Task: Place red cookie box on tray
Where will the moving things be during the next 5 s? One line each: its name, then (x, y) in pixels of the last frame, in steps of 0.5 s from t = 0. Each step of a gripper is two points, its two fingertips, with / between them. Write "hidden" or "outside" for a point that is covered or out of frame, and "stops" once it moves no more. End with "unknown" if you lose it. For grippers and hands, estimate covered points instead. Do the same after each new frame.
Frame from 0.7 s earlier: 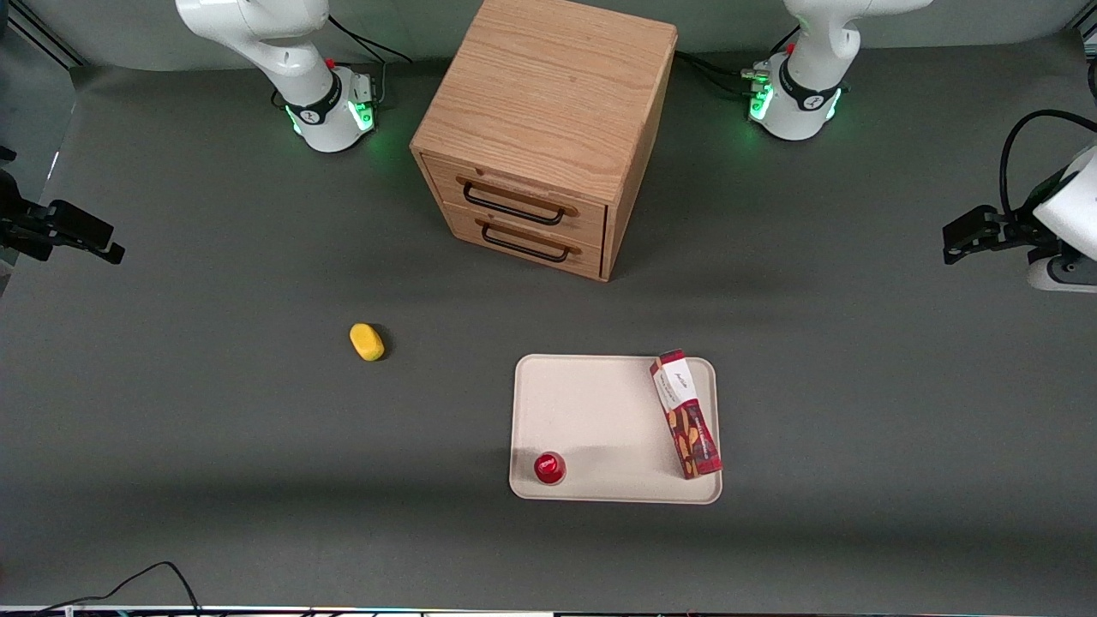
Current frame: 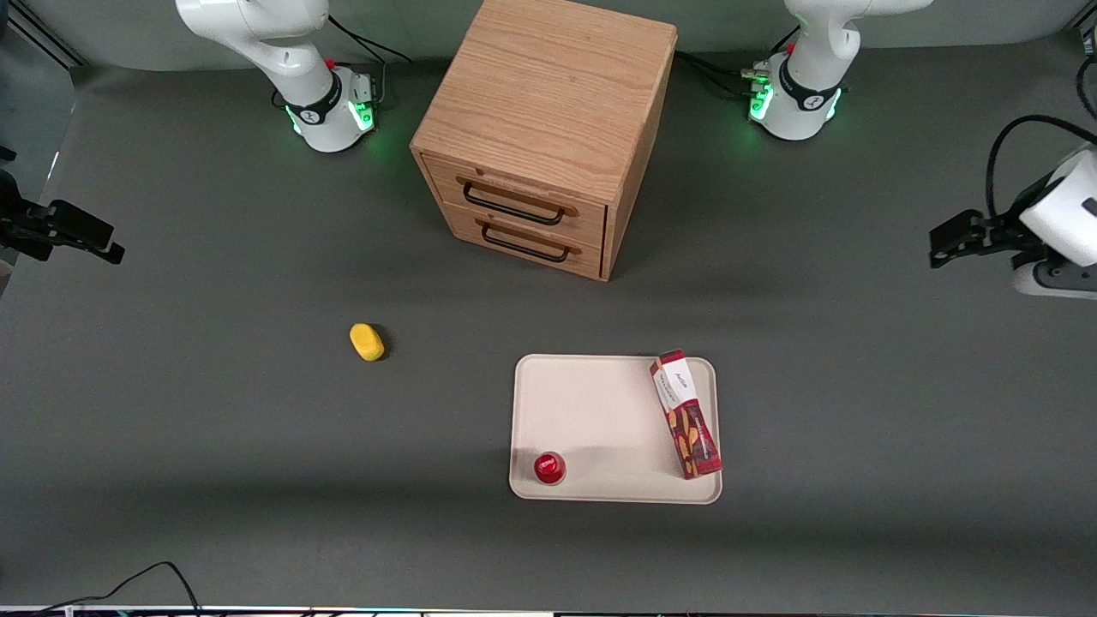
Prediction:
red cookie box: (686, 415) (686, 415) (686, 415) (686, 415) (714, 396) (748, 372) (782, 349) (893, 305) (938, 291) (910, 303) (883, 313)
right gripper: (931, 259)/(936, 262) (776, 340)/(789, 342) (711, 386)/(731, 385) (675, 419)/(700, 415) (695, 405)/(722, 400) (726, 381)/(756, 377) (758, 356)/(790, 353) (876, 312)/(904, 309) (927, 300)/(951, 295) (901, 310)/(923, 303) (874, 318)/(895, 309)

